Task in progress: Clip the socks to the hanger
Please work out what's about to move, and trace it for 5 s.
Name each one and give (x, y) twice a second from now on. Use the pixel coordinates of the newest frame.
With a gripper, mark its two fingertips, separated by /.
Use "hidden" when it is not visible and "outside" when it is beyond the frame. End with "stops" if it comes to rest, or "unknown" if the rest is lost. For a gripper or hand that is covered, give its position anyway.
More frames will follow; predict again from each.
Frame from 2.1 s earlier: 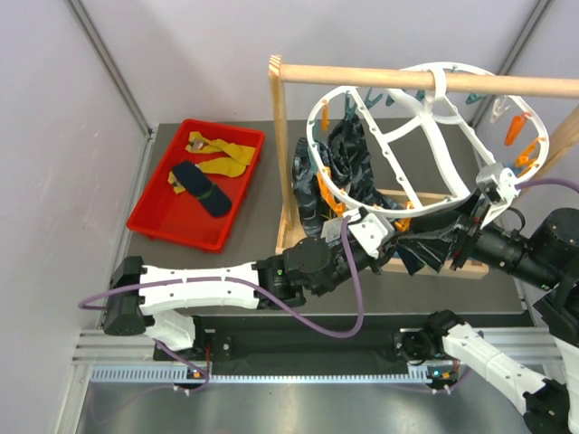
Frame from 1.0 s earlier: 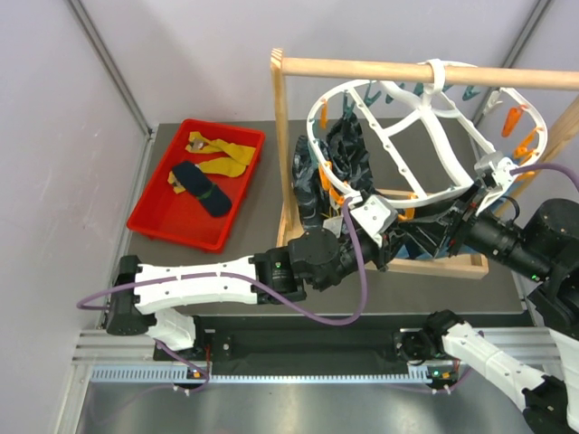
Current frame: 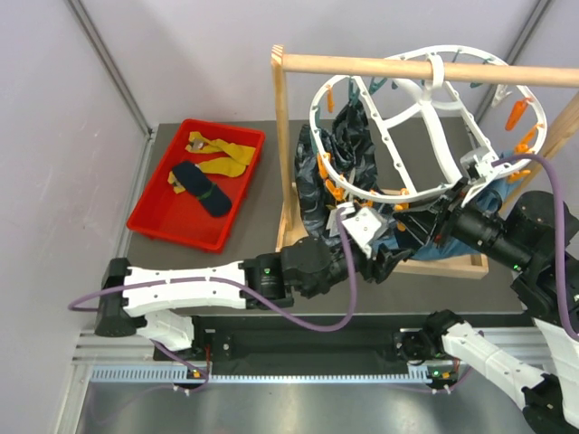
navy sock: (413, 232) (413, 234) (414, 236) (414, 236) (412, 234) (410, 234) (410, 233) (411, 235) (408, 232) (401, 232) (400, 231)
robot's left gripper: (392, 230)/(408, 248) (377, 231)/(393, 251) (395, 225)/(408, 239) (402, 222)/(405, 225) (400, 223)/(403, 226) (393, 221)/(405, 232) (322, 225)/(339, 240) (250, 220)/(267, 221) (207, 206)/(223, 199) (192, 195)/(199, 188) (198, 194)/(198, 194)
robot's right gripper: (396, 210)/(402, 206) (392, 212)/(397, 208) (391, 214)/(395, 210) (395, 211)/(400, 206) (388, 215)/(399, 206) (391, 209)/(393, 207) (390, 209)/(393, 207) (392, 210)/(395, 208) (386, 210)/(388, 208) (380, 212)/(382, 210) (377, 211)/(379, 209)

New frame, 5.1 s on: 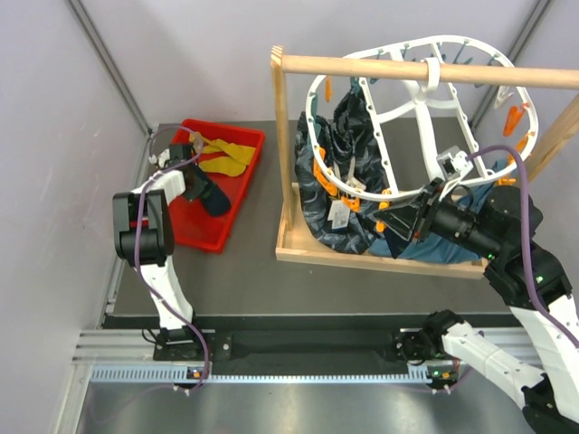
white round clip hanger: (422, 118) (415, 116) (412, 114) (412, 114) (412, 114) (411, 114) (406, 112) (400, 109) stops
navy sock: (201, 188) (190, 193) (197, 209) (199, 213) (199, 214) (199, 214) (201, 206) (238, 184) (288, 228) (327, 248) (345, 245)
navy sock: (400, 231) (397, 230) (393, 229) (394, 230) (392, 229) stops
yellow sock: (208, 172) (208, 180) stops
robot's left gripper: (198, 195)/(198, 195) (183, 189)/(183, 189) (196, 215)/(202, 210) (180, 201)/(188, 193) (178, 211)/(185, 204) (181, 205)/(181, 205) (174, 184)/(174, 184) (216, 164)/(216, 164) (294, 207)/(294, 207) (332, 230)/(332, 230) (348, 229)/(348, 229)
robot's right gripper: (377, 211)/(379, 209) (373, 208)/(375, 207) (370, 208)/(373, 206) (370, 208)/(373, 206) (370, 207)/(372, 205) (370, 207)/(372, 205) (368, 207)/(370, 205) stops

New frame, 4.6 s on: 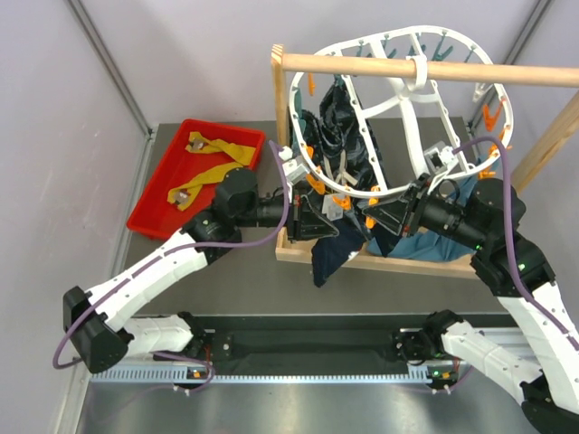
white round clip hanger: (402, 112) (400, 112) (401, 112) (402, 113) (402, 113) (403, 114) (406, 111) (410, 113) (414, 116) (415, 120) (415, 123)
navy sock: (336, 249) (348, 243) (353, 244) (354, 244) (357, 242) (352, 235) (350, 237) (362, 240) (379, 239) (397, 242) (383, 230)
navy sock: (390, 229) (390, 228) (391, 229) (392, 229) (392, 228) (392, 229) (394, 227) (405, 230) (418, 231) (426, 230) (417, 228)
robot's left gripper: (338, 230)/(338, 230) (350, 229)/(350, 229) (355, 229)/(355, 229) (357, 228)/(357, 228) (360, 223)/(360, 223) (360, 211)/(360, 211) (360, 212)/(361, 213) (345, 213)/(353, 227) (330, 203)/(339, 215) stops
robot's right gripper: (366, 208)/(368, 206) (365, 208)/(367, 206) (365, 208)/(367, 206) (365, 207)/(367, 206) (365, 205)/(367, 203) (365, 208)/(368, 206) (361, 220)/(371, 210) (368, 232)/(384, 216) (378, 244)/(397, 227) (403, 240)/(430, 223) (403, 223)/(431, 204)

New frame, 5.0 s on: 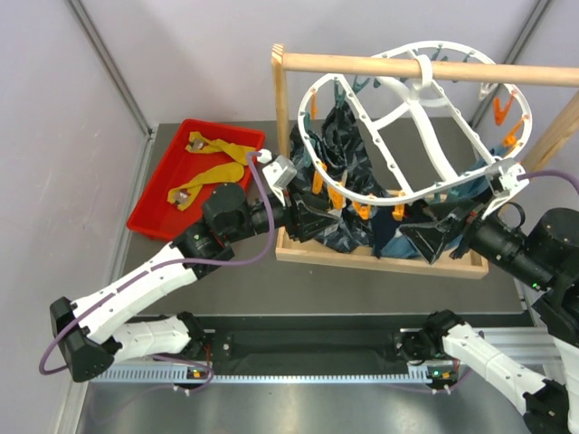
navy sock: (385, 230) (353, 232) (362, 233) (371, 230) (371, 228) (370, 226) (369, 226) (370, 226) (371, 224) (372, 224) (368, 227)
navy sock: (420, 227) (385, 236) (394, 235) (405, 229) (408, 225) (409, 223) (409, 222) (408, 221) (407, 219) (407, 219) (402, 222)
robot's left gripper: (330, 206)/(338, 218) (337, 207)/(344, 218) (348, 215)/(355, 225) (329, 210)/(338, 222) (336, 210)/(348, 227) (345, 198)/(357, 217) (352, 201)/(363, 218) (349, 206)/(360, 222) (323, 186)/(331, 200) (353, 210)/(368, 223) (362, 200)/(368, 206)
robot's right gripper: (403, 224)/(430, 206) (394, 251)/(408, 224) (376, 249)/(377, 244) (370, 231)/(372, 229) (380, 214)/(384, 212) (381, 212)/(386, 210) (381, 213)/(386, 210) (380, 213)/(388, 210) stops

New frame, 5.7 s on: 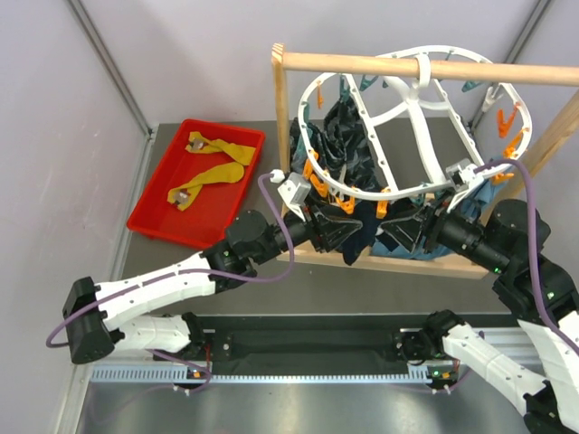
white round clip hanger: (414, 123) (416, 124) (417, 125) (417, 125) (417, 124) (417, 121) (413, 115) (413, 114) (412, 112) (412, 110) (414, 106)
navy sock: (361, 231) (360, 231) (361, 230) (366, 229) (367, 232) (372, 234) (389, 234) (391, 235) (394, 234) (397, 232) (398, 232)
navy sock: (395, 226) (395, 228) (396, 230) (397, 230) (398, 231) (405, 230) (417, 225) (418, 222) (417, 221) (416, 218) (416, 215)
robot's left gripper: (353, 212)/(361, 222) (346, 204)/(356, 215) (351, 204)/(359, 214) (350, 202)/(357, 210) (354, 206)/(356, 209) (375, 210)/(377, 214) (385, 220)/(388, 224) (385, 220)/(388, 224) (387, 218)/(390, 221) stops
robot's right gripper: (383, 222)/(394, 215) (381, 223)/(392, 216) (377, 240)/(384, 227) (376, 246)/(381, 232) (373, 242)/(378, 229) (370, 227)/(377, 213) (382, 223)/(395, 209) (386, 220)/(401, 209) (383, 214)/(395, 206) (385, 208)/(397, 202) (394, 199)/(394, 199)

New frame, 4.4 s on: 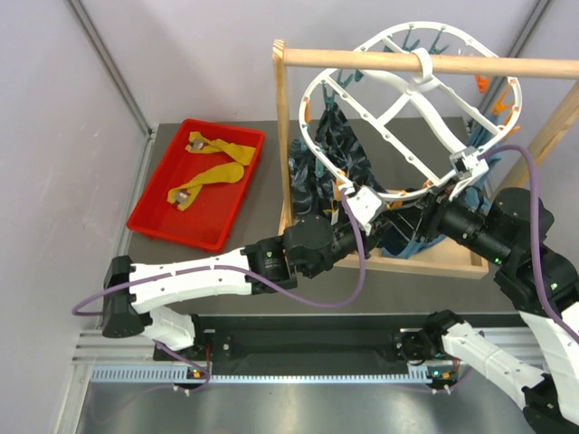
yellow sock: (206, 182) (206, 182) (206, 182) (206, 182) (206, 182) (206, 182) (206, 182) (204, 181) (206, 183) (221, 179) (218, 180)
robot's left gripper: (389, 216)/(393, 220) (390, 215)/(394, 218) (368, 221)/(385, 240) (260, 199)/(278, 203) (182, 190)/(196, 179) (174, 181)/(183, 161) (179, 196)/(180, 175) (176, 196)/(176, 189) (179, 194)/(179, 194) (209, 174)/(209, 174) (186, 186)/(200, 173)
robot's right gripper: (385, 209)/(397, 203) (389, 203)/(395, 200) (388, 198)/(389, 198) (388, 199)/(388, 198) (383, 200)/(383, 200) stops

